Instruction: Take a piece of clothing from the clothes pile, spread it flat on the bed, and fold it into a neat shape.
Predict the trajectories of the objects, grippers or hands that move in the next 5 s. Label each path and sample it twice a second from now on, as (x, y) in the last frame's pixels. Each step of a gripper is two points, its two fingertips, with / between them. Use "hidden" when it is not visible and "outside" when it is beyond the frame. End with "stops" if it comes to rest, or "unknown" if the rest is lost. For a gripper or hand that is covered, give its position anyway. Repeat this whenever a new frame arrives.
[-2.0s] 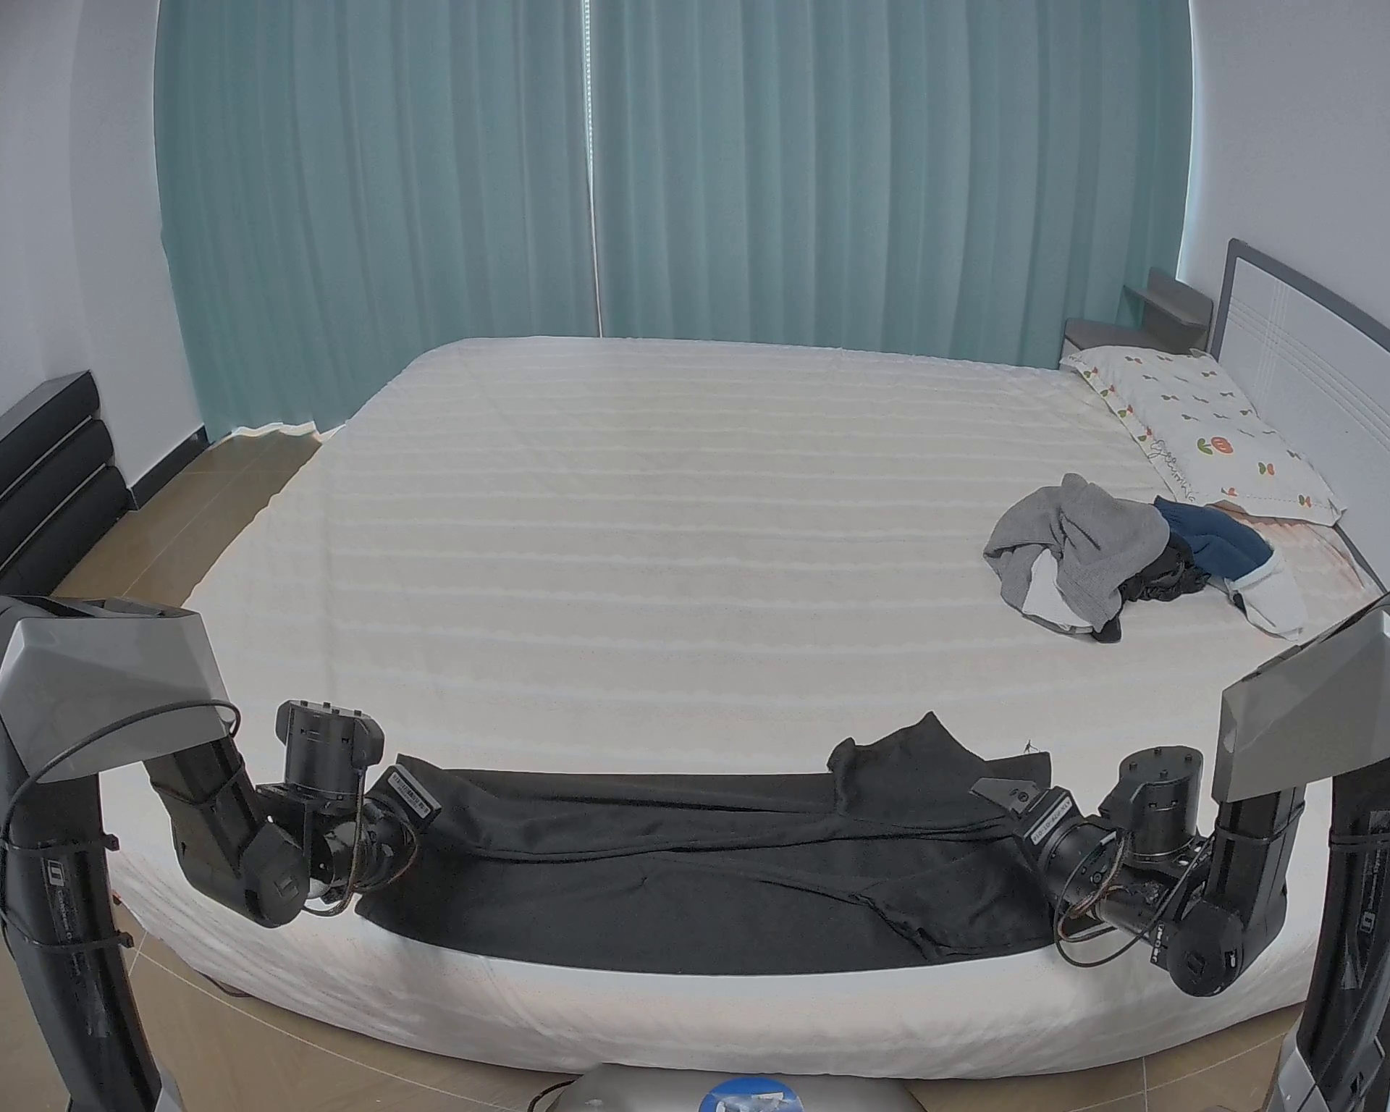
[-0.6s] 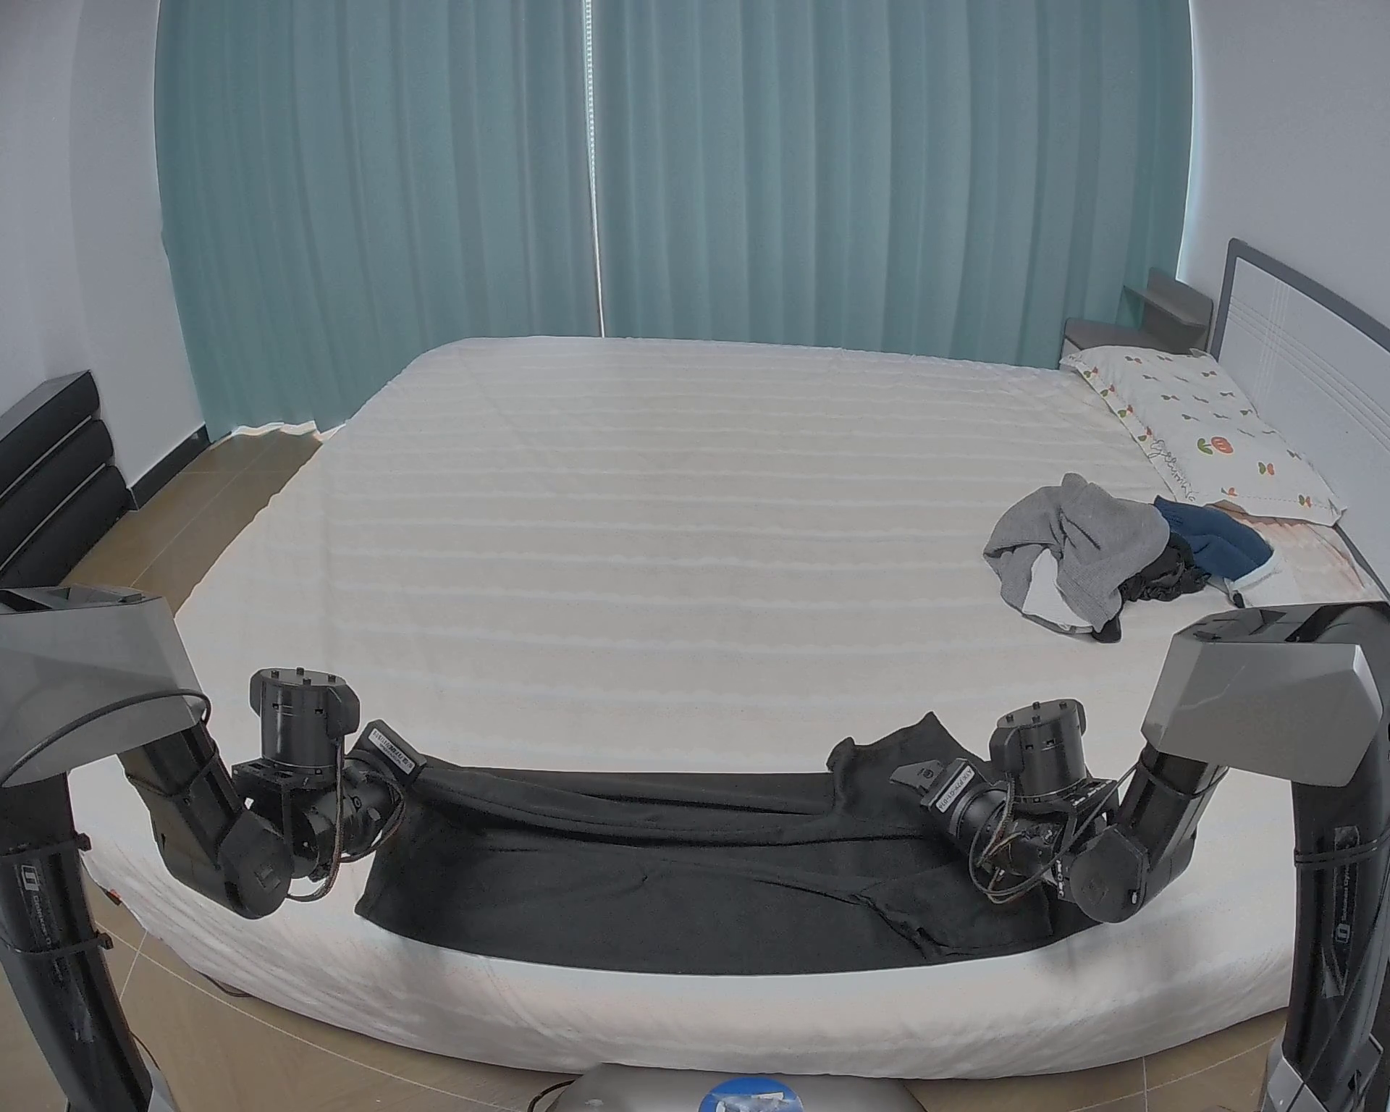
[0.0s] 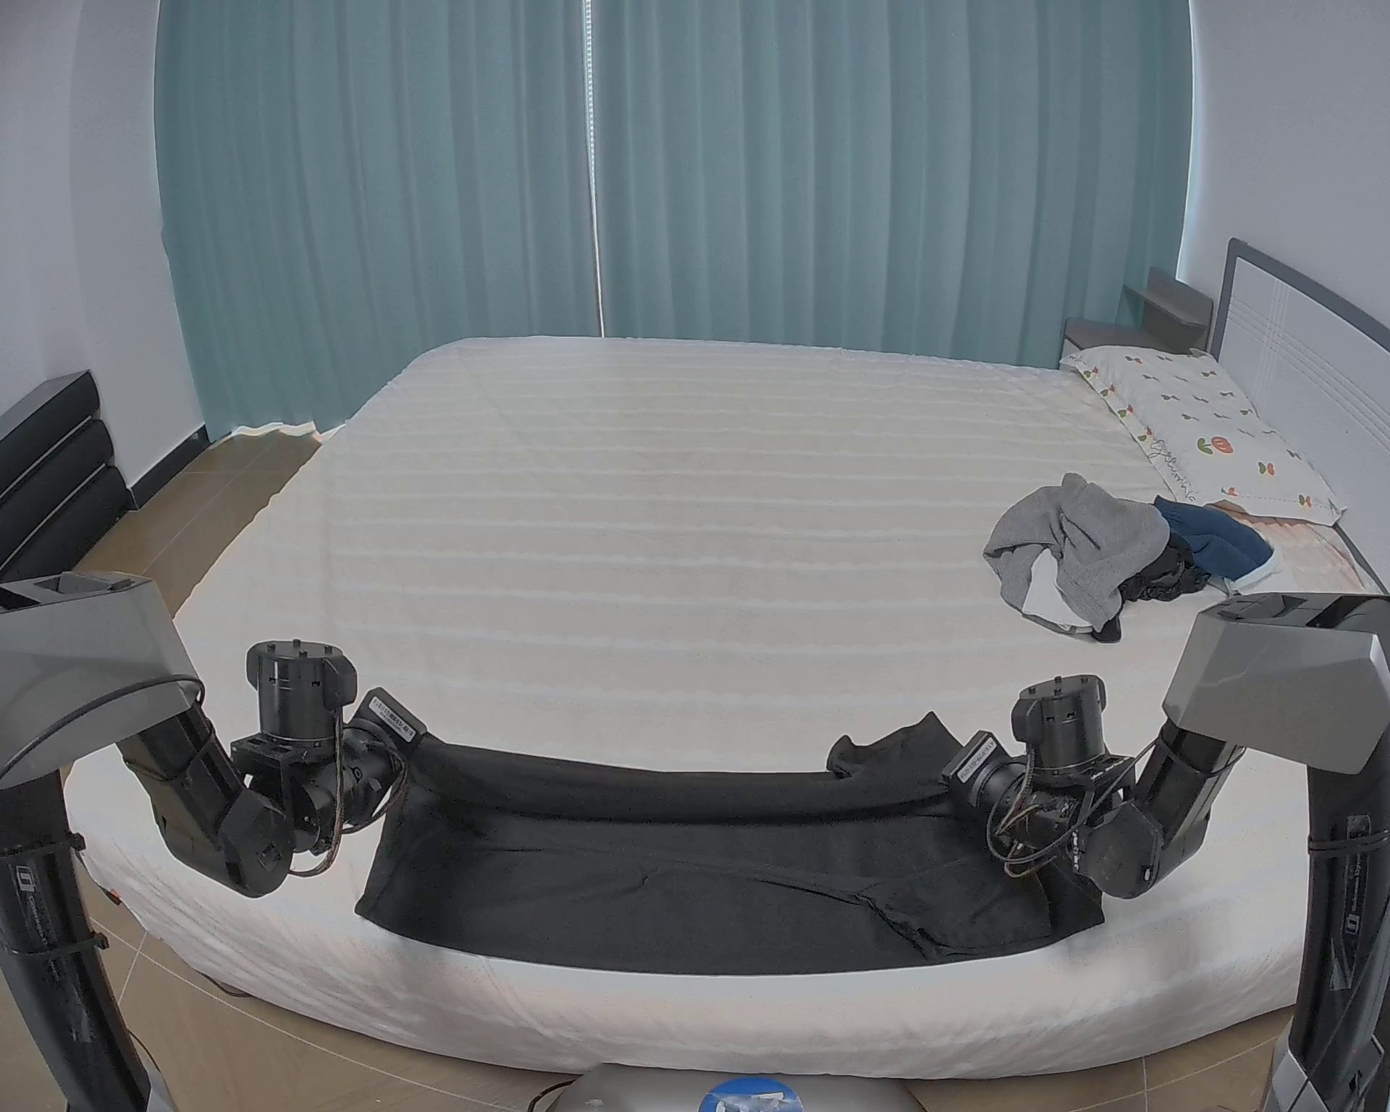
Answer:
black garment: (734, 854) (719, 806) (728, 832) (732, 845) (736, 856) stops
robot's left gripper: (405, 737)/(408, 733) (407, 623)/(410, 619) (396, 692)/(399, 688) (396, 772)/(400, 769) (390, 805)/(394, 802) (350, 828)/(418, 778) (359, 752)/(411, 686) (384, 766)/(437, 709) (399, 743)/(402, 740) (395, 752)/(398, 748) (395, 759)/(398, 756)
robot's right gripper: (951, 767)/(954, 770) (947, 655)/(950, 658) (956, 715)/(960, 718) (960, 787)/(964, 789) (951, 805)/(957, 808) (940, 764)/(1005, 803) (1010, 721)/(1062, 770) (1012, 731)/(1052, 791) (1008, 716)/(1049, 776) (1028, 742)/(1032, 748) (1019, 711)/(1060, 762)

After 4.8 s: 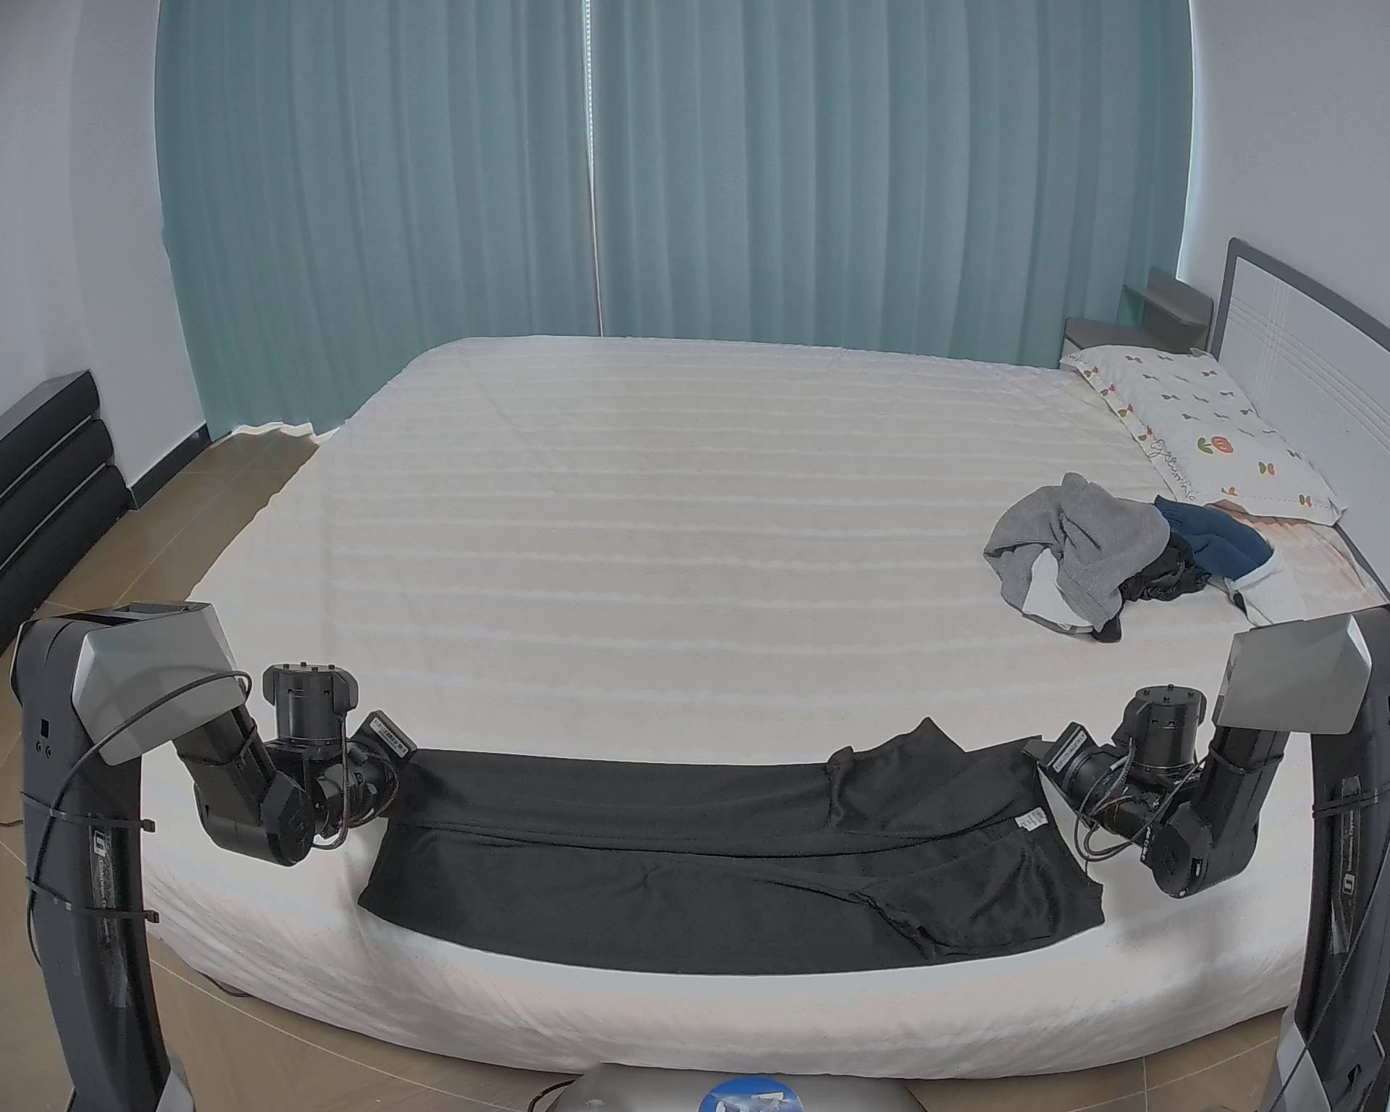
robot's left gripper: (395, 756)/(398, 753) (380, 783)/(414, 740) (361, 788)/(410, 722) (361, 789)/(409, 722) (361, 791)/(409, 724) (360, 793)/(409, 726) (358, 792)/(407, 725) (359, 801)/(417, 743) (365, 824)/(438, 792) (384, 827)/(461, 805) (420, 824)/(443, 819)
robot's right gripper: (1032, 739)/(1044, 753) (1020, 701)/(1068, 747) (956, 731)/(1018, 756) (973, 762)/(999, 769) (1004, 805)/(1008, 806) (1021, 838)/(1025, 838) (1027, 854)/(1031, 855) (1019, 816)/(1074, 845) (1039, 817)/(1082, 866) (1039, 830)/(1079, 881) (1041, 837)/(1081, 889)

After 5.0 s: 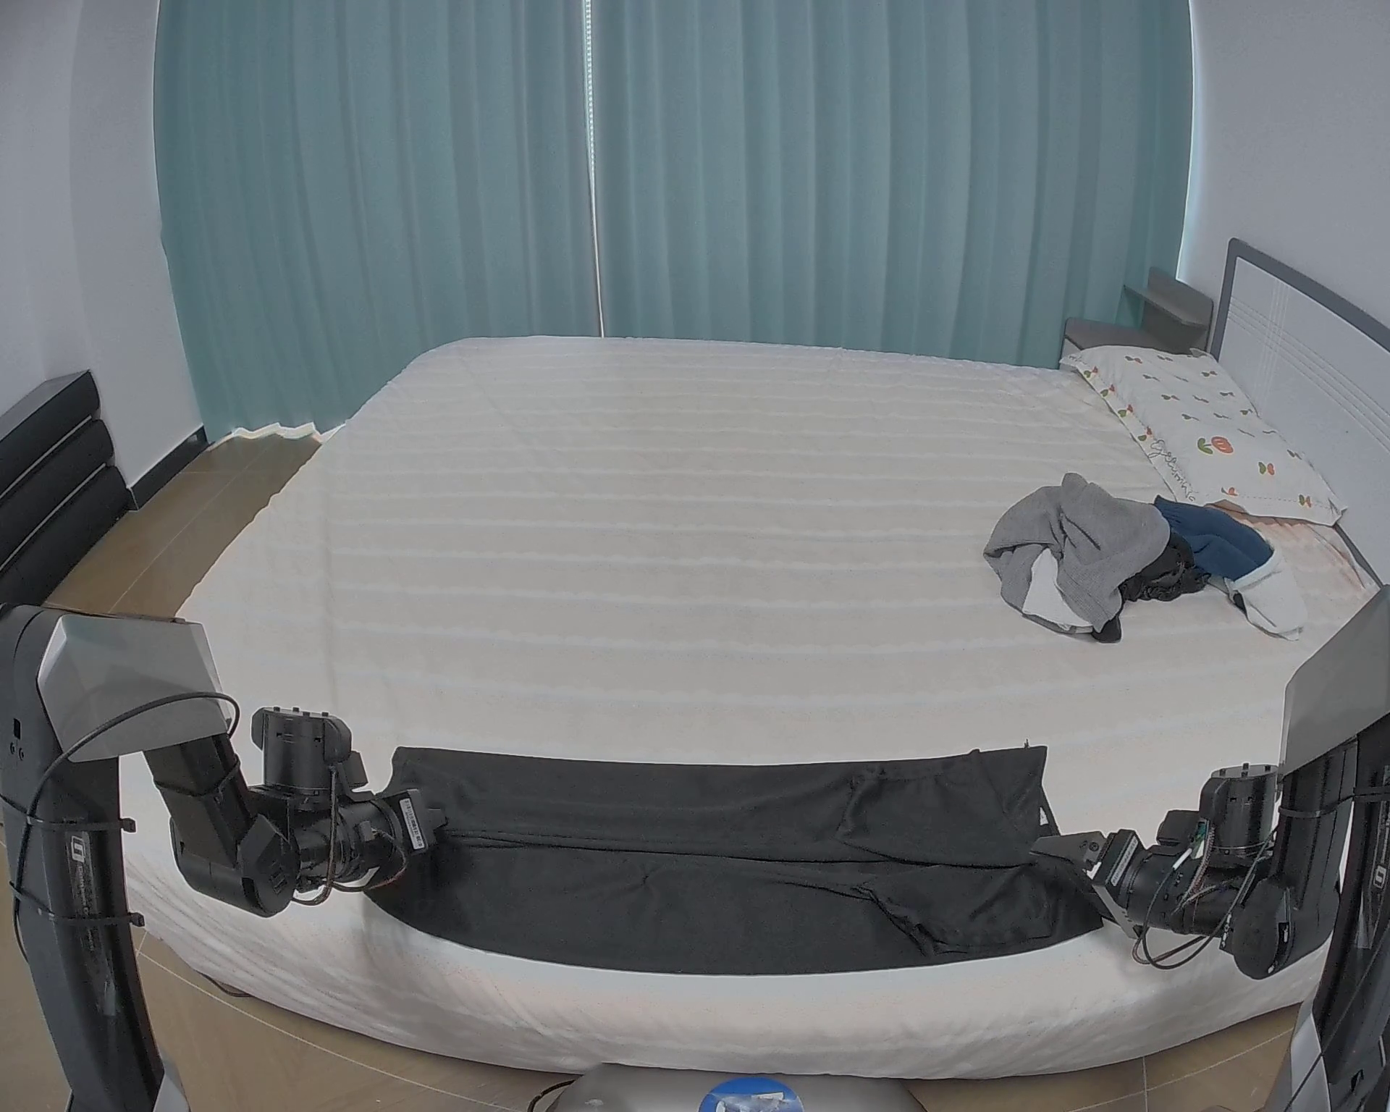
black garment: (732, 858) (732, 858) (730, 838) (726, 835) (723, 832) (678, 840) (633, 849) (606, 858) (609, 864) (610, 854) (610, 836)
robot's left gripper: (420, 824)/(443, 819) (422, 827)/(429, 825) (424, 807)/(430, 804) (433, 774)/(439, 770) (456, 749)/(462, 745) (524, 727)/(531, 723) (636, 702)/(645, 698) (703, 755)/(712, 752) (664, 789)/(768, 750) (582, 829)/(673, 770) (514, 838)/(577, 755)

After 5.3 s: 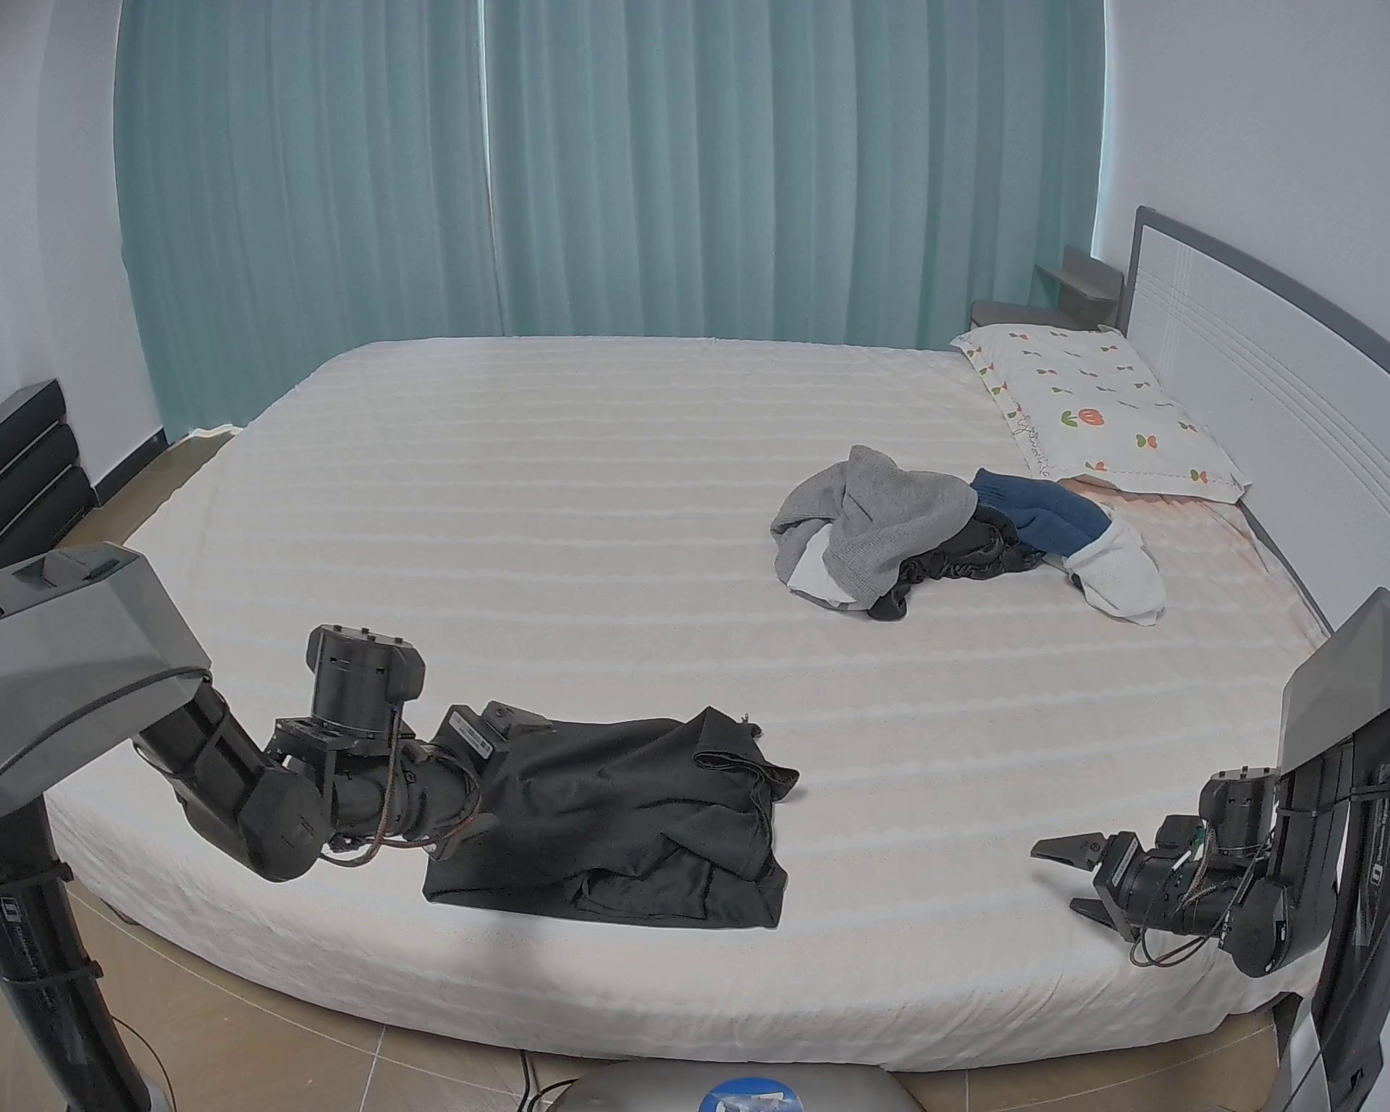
black garment: (610, 825) (667, 821) (771, 819) (810, 827) (810, 827) (810, 827) (813, 829) (816, 830) (819, 830) (821, 849) (824, 868)
robot's left gripper: (491, 818)/(542, 728) (458, 799)/(498, 709) (460, 813)/(500, 726) stops
robot's right gripper: (1041, 840)/(1077, 895) (950, 788)/(996, 835) (894, 798)/(941, 838) (916, 812)/(969, 845) (916, 816)/(971, 846) (935, 837)/(945, 842) (977, 844)/(980, 845) (1012, 850)/(1015, 851) (1004, 864)/(1028, 869) (948, 788)/(995, 822) (874, 794)/(927, 828)

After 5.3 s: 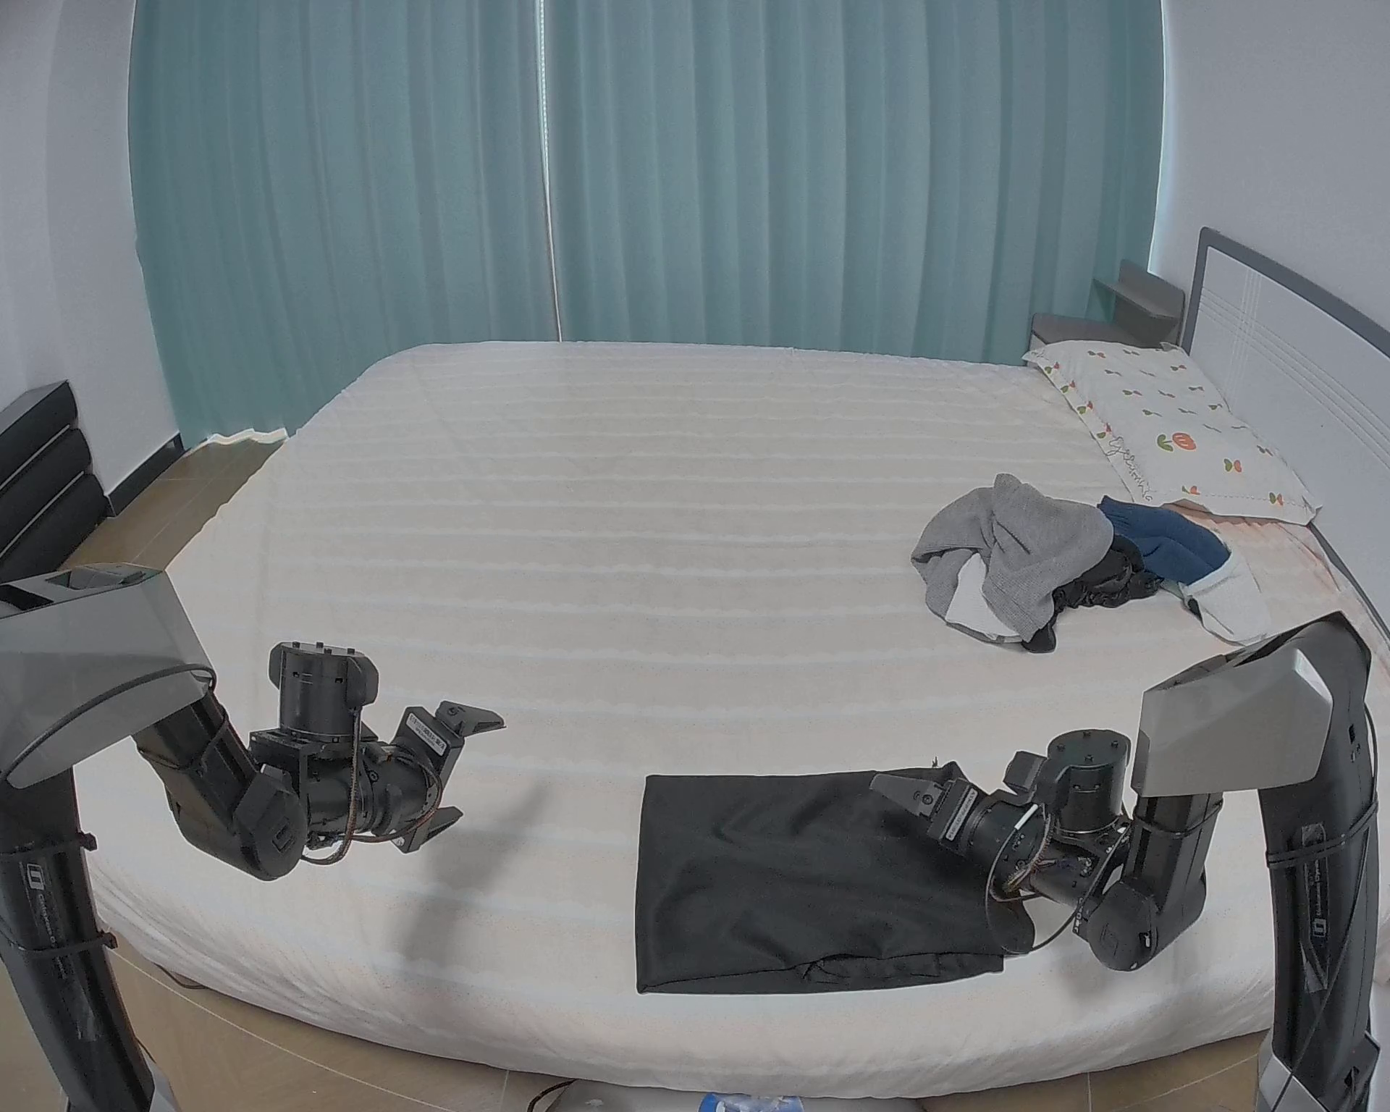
black garment: (825, 880) (825, 880) (825, 880) (826, 879) (830, 877) (829, 872) (827, 846) (823, 819) stops
robot's right gripper: (883, 770)/(939, 806) (943, 724)/(994, 768) (960, 727)/(1007, 771) (971, 750)/(1004, 779) (1004, 758)/(1007, 761) (987, 764)/(1027, 806) (992, 826)/(1036, 857) (977, 826)/(1018, 853) (1002, 857)/(1004, 858) (1011, 866)/(1013, 868) (993, 826)/(1039, 850)

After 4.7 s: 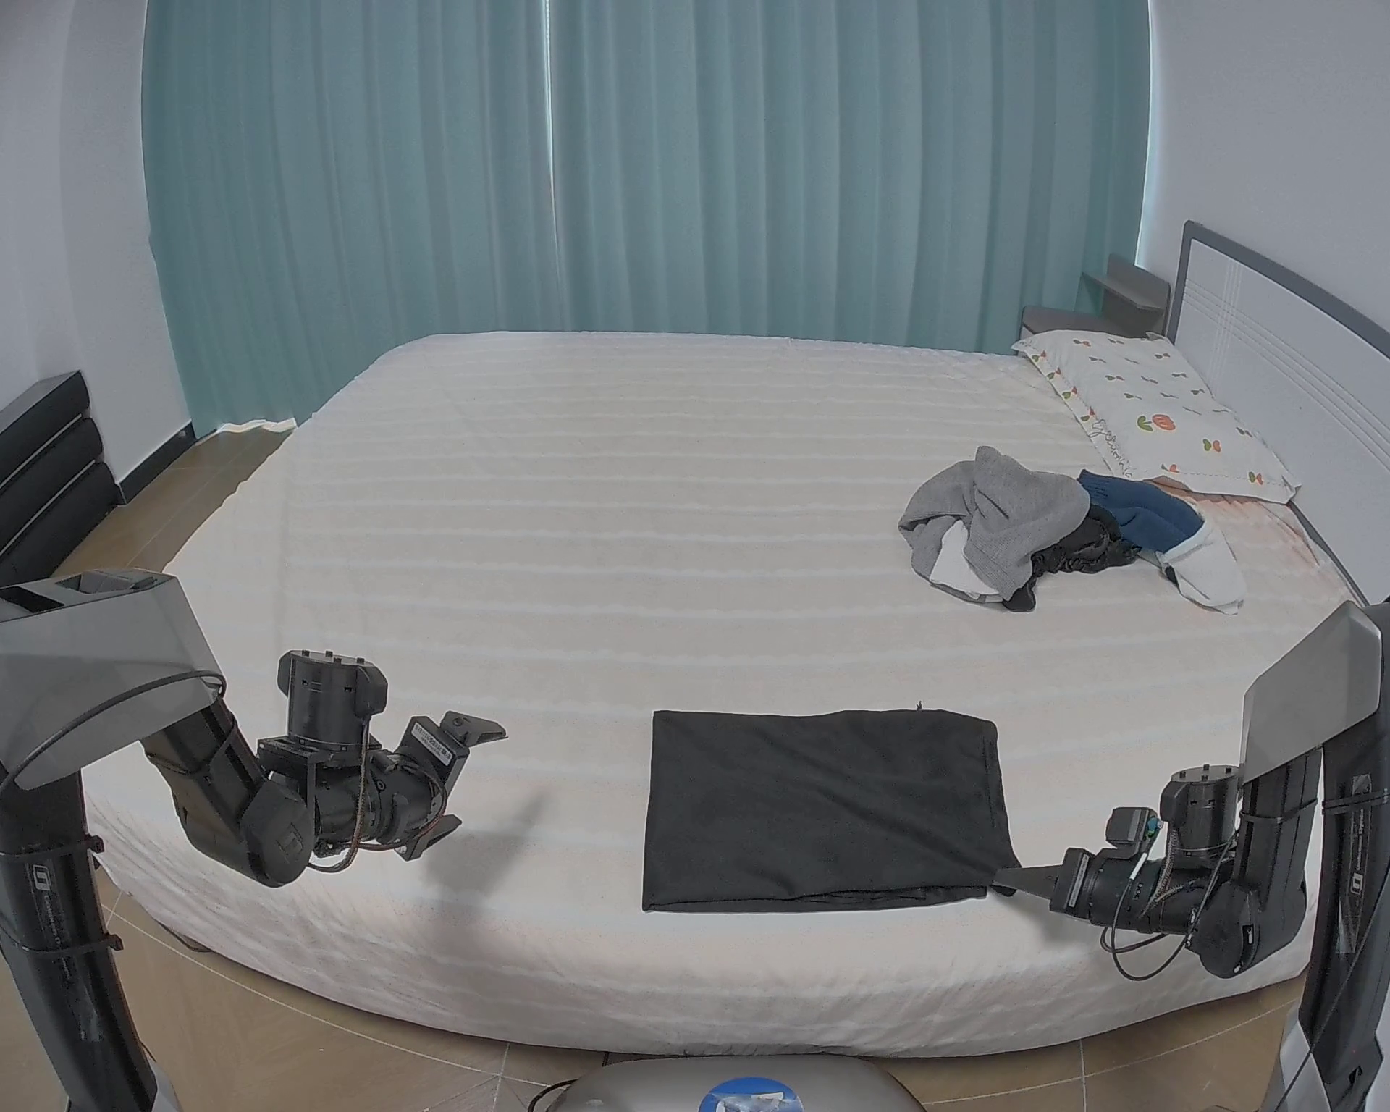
black garment: (827, 810) (828, 821) (832, 856) (833, 858) (834, 857) (835, 856) (837, 856) (838, 856) (838, 856) (838, 856) (834, 821)
robot's right gripper: (1004, 865)/(1021, 872) (999, 773)/(1039, 812) (973, 731)/(1015, 774) (995, 747)/(997, 750) (1000, 745)/(1002, 747) (1001, 741)/(1004, 743) (1007, 741)/(1009, 743) (1010, 741)/(1012, 744) (1009, 747)/(1011, 750) (994, 716)/(1032, 766) (1013, 710)/(1048, 763)

